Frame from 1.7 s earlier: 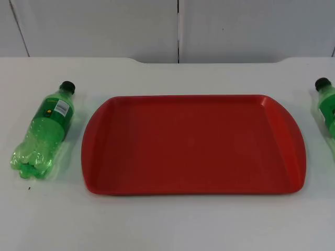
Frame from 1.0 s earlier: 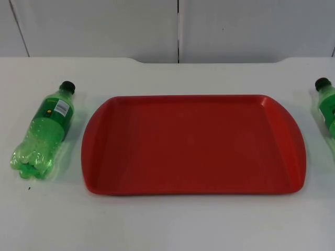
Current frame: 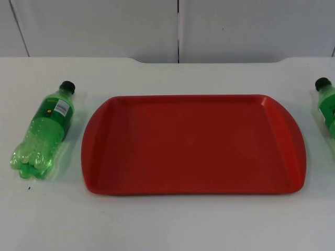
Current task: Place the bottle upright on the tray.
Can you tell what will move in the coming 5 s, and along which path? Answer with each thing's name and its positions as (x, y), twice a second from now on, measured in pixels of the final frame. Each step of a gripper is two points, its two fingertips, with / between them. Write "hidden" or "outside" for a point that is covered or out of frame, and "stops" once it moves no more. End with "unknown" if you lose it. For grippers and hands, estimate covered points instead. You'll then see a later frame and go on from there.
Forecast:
robot's left gripper: outside outside outside outside (9, 34)/(62, 34) (34, 55)/(79, 55) (32, 84)/(74, 83) (35, 104)/(74, 103) (42, 113)/(80, 112) (42, 118)/(80, 116) (49, 119)/(72, 118)

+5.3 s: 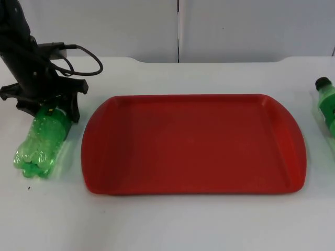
green plastic bottle: (47, 130) (44, 98) (61, 47) (97, 0) (117, 0) (147, 16) (158, 52) (175, 78) (176, 87) stops
robot's left gripper: (50, 119)/(74, 117) (47, 94)/(71, 92) (55, 12)/(80, 7) outside outside outside (168, 21)/(176, 37) (190, 52)/(197, 69) (190, 66)/(197, 82) (190, 66)/(197, 82) (189, 66)/(198, 88)

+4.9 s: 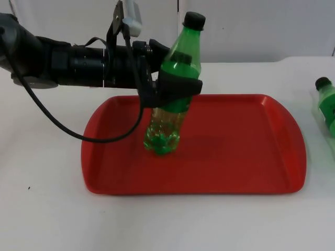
green plastic bottle: (175, 88) (169, 90) (163, 89) (159, 89) (158, 92) (155, 93) (154, 93) stops
robot's left gripper: (190, 64)/(198, 84) (189, 66)/(198, 88) (175, 61)/(186, 85) (175, 65)/(186, 87) (176, 72)/(185, 96) (170, 77)/(177, 102) (160, 88)/(165, 112) (158, 104)/(159, 128) (142, 106)/(141, 130) (131, 91)/(132, 111) (116, 88)/(124, 96)

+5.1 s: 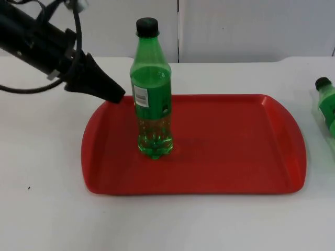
robot's left gripper: (110, 85)/(119, 93) (73, 56)/(96, 54) outside outside outside stops
robot's right gripper: outside outside outside outside outside outside outside outside outside outside (326, 93)/outside

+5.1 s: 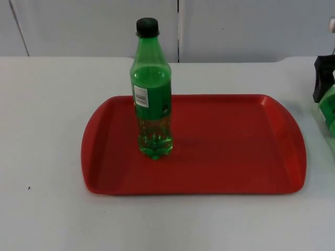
green plastic bottle: (331, 111) (331, 111) (331, 111) (332, 113) (334, 115) (334, 116) hidden hidden hidden (274, 10) (265, 30)
robot's right gripper: (324, 97)/outside (312, 113)/outside (313, 113)/outside (313, 120)/outside (321, 121)/outside (333, 81)/outside outside outside outside outside (247, 10)/outside

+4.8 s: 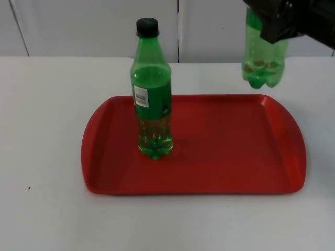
green plastic bottle: (267, 22) (262, 42) (246, 53) (231, 64) (225, 68) (227, 69) (229, 70) stops
robot's right gripper: outside (240, 25)/(258, 15) (218, 37)/(236, 29) (204, 60)/(221, 51) (205, 59)/(221, 51) (204, 60)/(223, 50) (198, 64)/(224, 51) (199, 75)/(230, 58) (213, 82)/(245, 65) (229, 85)/(264, 67) (271, 80)/(310, 61)

